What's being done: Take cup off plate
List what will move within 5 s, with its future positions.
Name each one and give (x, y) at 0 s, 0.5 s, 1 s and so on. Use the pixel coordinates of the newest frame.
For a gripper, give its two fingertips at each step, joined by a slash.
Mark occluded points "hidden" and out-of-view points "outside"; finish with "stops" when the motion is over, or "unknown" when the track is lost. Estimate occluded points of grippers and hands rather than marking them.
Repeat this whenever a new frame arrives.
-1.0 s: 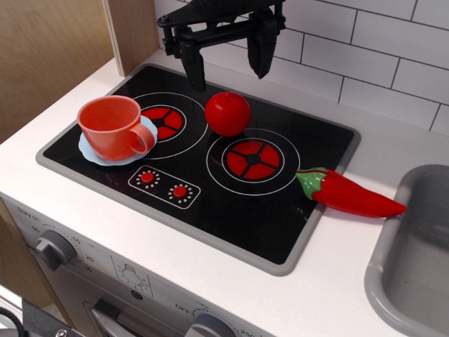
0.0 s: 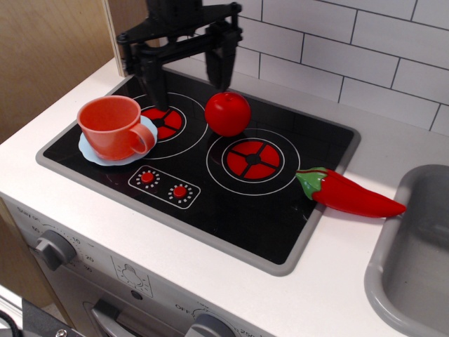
red plastic cup: (114, 129) (114, 129) (114, 129) (114, 129) (114, 129) (117, 124) (122, 117) (156, 117) (192, 143) (203, 150) (214, 157)
black robot gripper: (163, 110)/(222, 91) (130, 134)/(187, 111) (127, 143)/(177, 117) (130, 150)/(175, 120) (137, 153)/(174, 124) (146, 147)/(172, 126) (154, 138)/(170, 128) (191, 136)/(207, 125) (224, 175)/(241, 161) (228, 166)/(256, 145) (233, 158)/(271, 129)

